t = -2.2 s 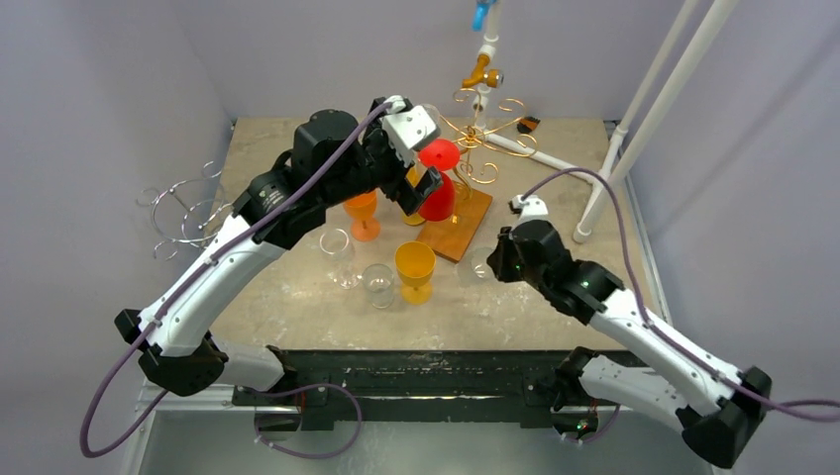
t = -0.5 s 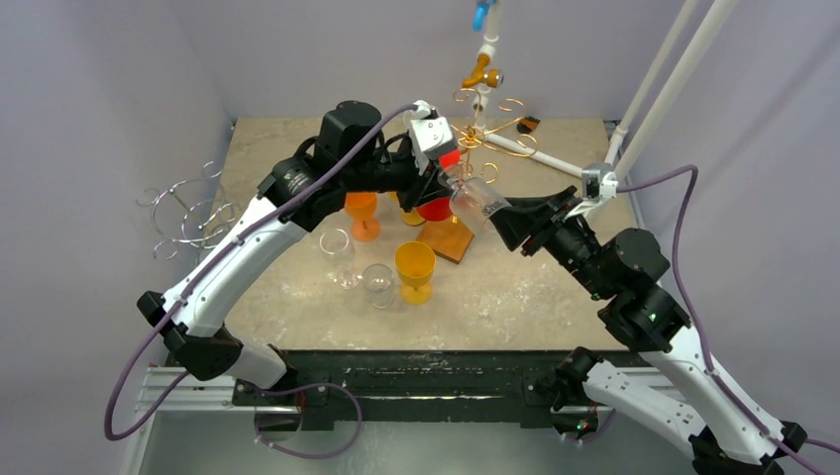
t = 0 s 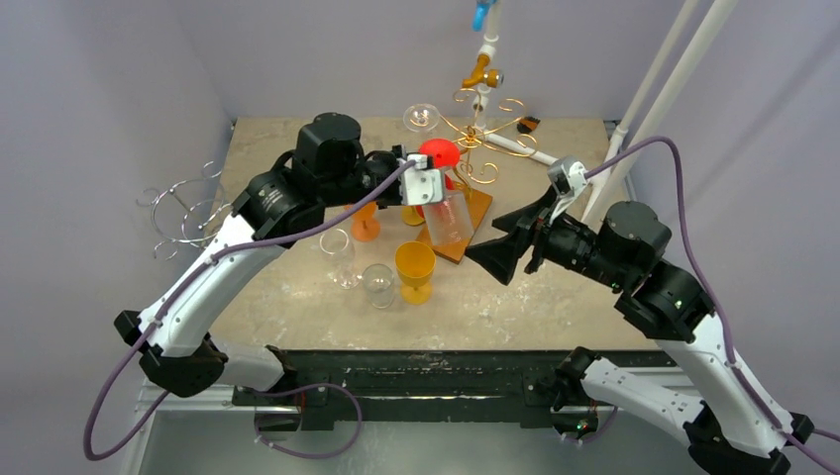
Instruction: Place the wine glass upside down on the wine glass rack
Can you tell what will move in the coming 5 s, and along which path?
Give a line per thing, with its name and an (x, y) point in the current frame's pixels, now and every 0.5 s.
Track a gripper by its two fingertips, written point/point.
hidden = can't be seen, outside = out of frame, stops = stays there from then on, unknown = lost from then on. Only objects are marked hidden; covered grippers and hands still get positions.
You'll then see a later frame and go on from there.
clear wine glass: (446, 214) (434, 211) (439, 207) (465, 208) (495, 200) (512, 188) (510, 180) (496, 180) (484, 184) stops
robot's left gripper: (432, 171)/(432, 178) (426, 169)/(426, 175) (436, 174)/(436, 180) (438, 161)/(436, 195) (417, 138)/(427, 195) (402, 140)/(416, 199) stops
robot's right gripper: (466, 246)/(492, 220) (443, 240)/(466, 212) (424, 241)/(443, 213) (443, 239)/(461, 217) (475, 231)/(503, 217) (486, 210)/(515, 199) (489, 201)/(517, 190) (478, 201)/(504, 189) (469, 203)/(493, 189) (466, 204)/(490, 187) (464, 207)/(486, 188)

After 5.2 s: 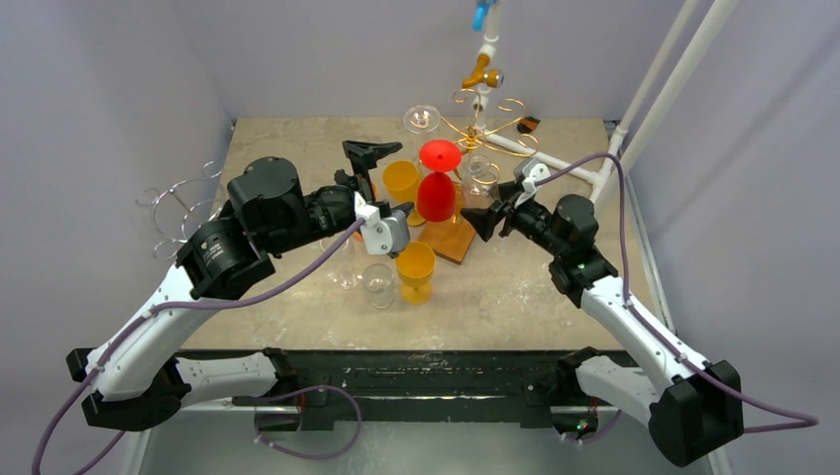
robot's left gripper: (400, 146)/(413, 203) (402, 145)/(415, 202) (405, 146)/(417, 202) (406, 146)/(418, 203) (408, 146)/(420, 203) (413, 145)/(423, 202) (420, 133)/(437, 191) (421, 131)/(445, 178) (413, 94)/(448, 137) (423, 93)/(458, 132) (441, 114)/(461, 137)
robot's right gripper: (463, 208)/(485, 188) (464, 207)/(486, 185) (464, 208)/(486, 187) (466, 208)/(489, 190) (469, 203)/(493, 188) (472, 202)/(504, 184) (486, 208)/(519, 192) (531, 159)/(575, 163) (534, 145)/(564, 150) (521, 128)/(546, 134) (534, 124)/(555, 130)

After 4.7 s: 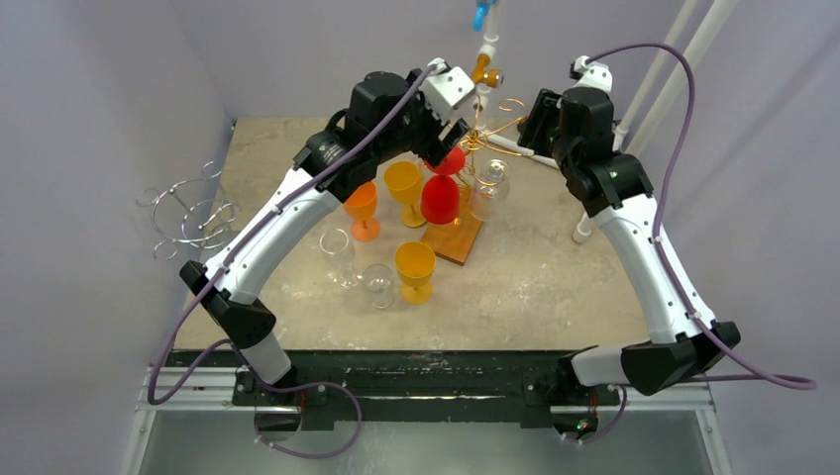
robot's left gripper: (433, 109)/(457, 137) (447, 111)/(469, 136) (444, 105)/(477, 139) (450, 108)/(480, 137) (458, 113)/(485, 138) (461, 113)/(484, 135) (467, 118)/(486, 136) (471, 123)/(486, 138) (476, 130)/(483, 137) (485, 135)/(491, 142) (488, 138)/(494, 145)
robot's right gripper: (526, 125)/(548, 131) (533, 130)/(554, 136) (529, 132)/(551, 138) (531, 137)/(546, 142) (535, 141)/(541, 143) (539, 145)/(543, 147) (541, 150)/(545, 152) (530, 149)/(534, 150) (535, 155)/(539, 157) (538, 166)/(542, 168) (537, 172)/(540, 174)

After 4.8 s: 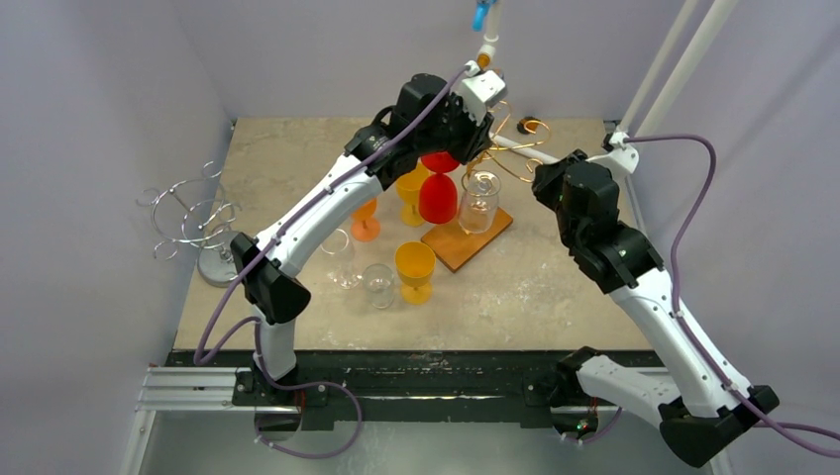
clear wine glass: (479, 202) (473, 203) (458, 198) (435, 190) (414, 183) (410, 188) (415, 190) (418, 180) stops
red goblet: (438, 186) (438, 184) (436, 174) (431, 161) (419, 147) (418, 146) (428, 155) (430, 149) stops
robot's left gripper: (485, 136)/(492, 143) (491, 140)/(497, 147) (485, 135)/(490, 141) (484, 134)/(488, 139) (498, 144)/(499, 145) (504, 153)/(505, 154) (506, 157)/(507, 159) (504, 156)/(505, 159) (490, 139)/(501, 157) (398, 110)/(430, 158) (351, 136)/(384, 184)
robot's right gripper: (535, 169)/(539, 172) (536, 177)/(540, 180) (511, 185)/(514, 187) (488, 192)/(492, 194) (450, 196)/(454, 197) (451, 203)/(460, 207) (460, 217)/(482, 224) (495, 198)/(521, 207) (509, 189)/(537, 198) (486, 228)/(522, 231) (443, 259)/(476, 257)

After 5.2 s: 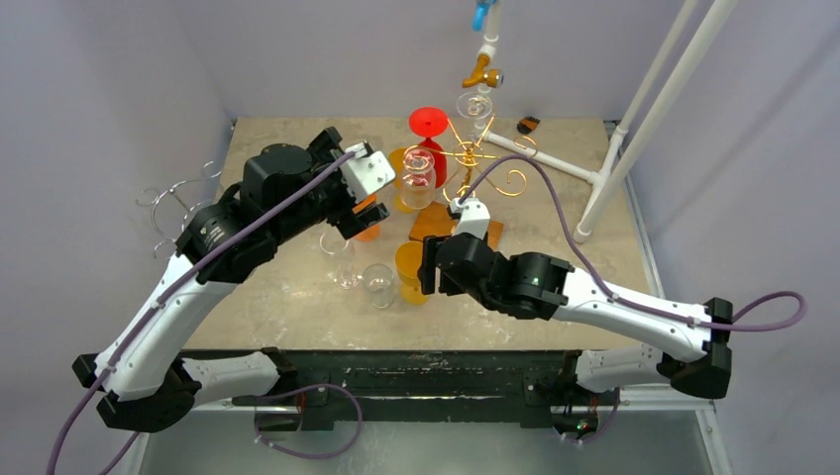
yellow goblet: (415, 270) (415, 270) (435, 261) (459, 251) (473, 234) (475, 207) (476, 181) (472, 178) (467, 182) (451, 195) (431, 212)
robot's left gripper: (343, 155)/(374, 202) (327, 173)/(357, 221) (343, 176)/(369, 225) (370, 177)/(394, 226) (393, 170)/(418, 218) (403, 177)/(425, 224) (416, 168)/(436, 202) (416, 157)/(438, 190) (426, 153)/(427, 155) (403, 158)/(404, 161) (407, 170)/(408, 173)
robot's right gripper: (421, 270)/(453, 265) (423, 269)/(447, 267) (427, 265)/(433, 265) (481, 259)/(481, 259) (529, 203)/(529, 203) (511, 178)/(512, 178) (517, 156)/(517, 156) (522, 161)/(522, 161) (498, 170)/(511, 165) (488, 243)/(523, 218) (417, 239)/(455, 213)

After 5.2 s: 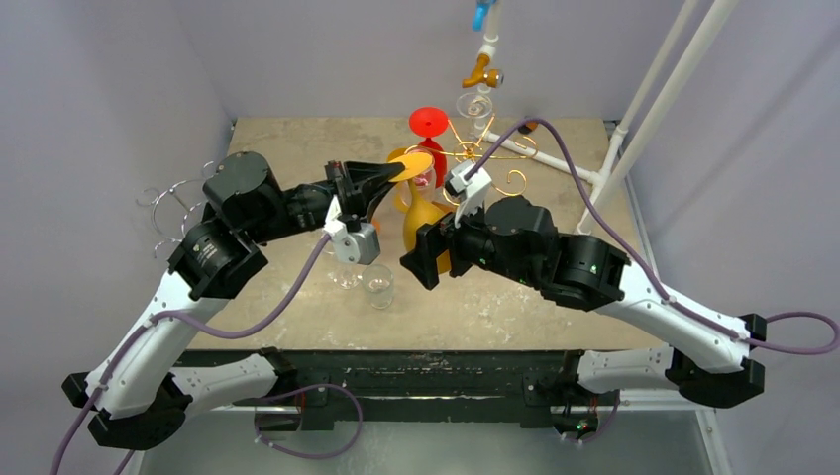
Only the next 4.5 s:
yellow goblet: (424, 218) (452, 219) (484, 229) (488, 216) (475, 214) (464, 213) stops
robot's left gripper: (403, 169)/(404, 172) (412, 157)/(417, 202) (398, 132)/(416, 195) (388, 137)/(409, 195) (373, 143)/(397, 201) (375, 144)/(398, 201) stops
robot's right gripper: (403, 256)/(439, 228) (430, 259)/(456, 239) (462, 257)/(492, 246) (465, 245)/(497, 238) (458, 238)/(490, 231) (445, 241)/(476, 232) (436, 240)/(466, 229) (446, 247)/(475, 235) (442, 246)/(470, 233) (441, 240)/(470, 225)

